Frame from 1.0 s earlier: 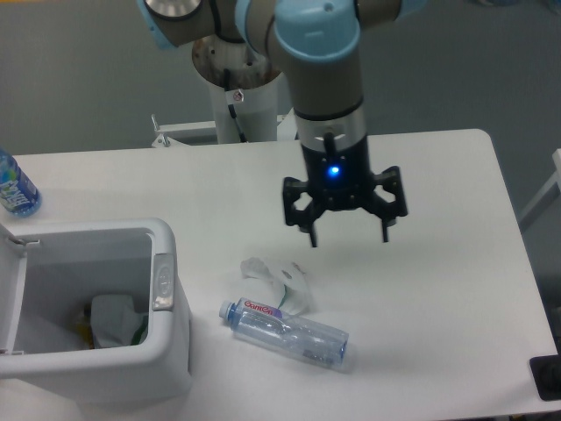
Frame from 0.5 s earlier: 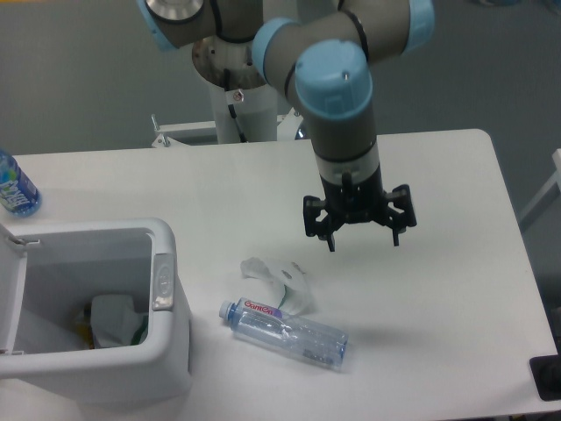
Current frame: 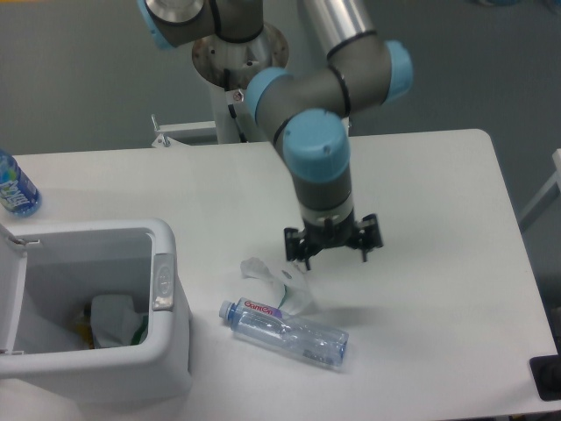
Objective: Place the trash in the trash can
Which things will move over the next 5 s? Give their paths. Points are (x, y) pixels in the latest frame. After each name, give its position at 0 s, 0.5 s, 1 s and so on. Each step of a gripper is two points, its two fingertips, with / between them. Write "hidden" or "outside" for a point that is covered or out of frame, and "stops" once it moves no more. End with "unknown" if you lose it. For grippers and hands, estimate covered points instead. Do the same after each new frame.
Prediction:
crumpled white-green wrapper: (280, 284) (280, 284) (280, 281) (289, 254) (312, 251) (253, 257) (95, 264) (99, 308) (106, 321) (111, 320) (111, 320)
gripper: (363, 254)/(312, 263) (326, 278)/(278, 286) (314, 279)/(286, 285) (306, 269)/(306, 269) (350, 259)/(350, 259) (312, 264)/(312, 264) (112, 265)/(111, 265) (144, 268)/(62, 266) (295, 262)/(245, 287) (354, 285)/(322, 320) (357, 314)/(328, 349)

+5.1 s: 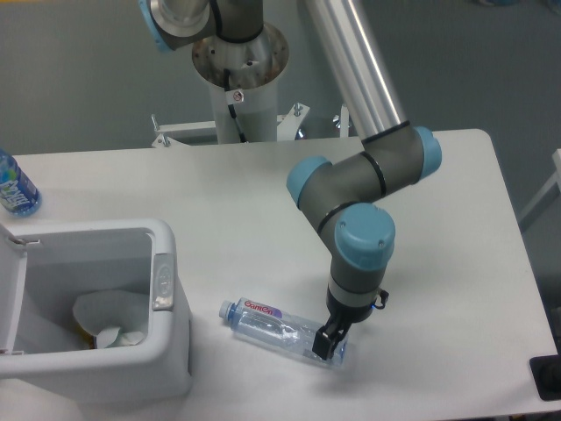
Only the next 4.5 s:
clear plastic Ganten bottle: (286, 333) (286, 333) (284, 333) (282, 320) (305, 314) (351, 297) (266, 288) (117, 316) (102, 312) (125, 297)
gripper: (358, 317)/(330, 353) (359, 331)/(331, 368) (347, 337)/(323, 368) (334, 343)/(318, 363) (350, 338)/(332, 358) (460, 314)/(436, 338) (334, 286)/(290, 302) (125, 343)/(69, 350) (127, 324)/(31, 333) (365, 291)/(289, 317)

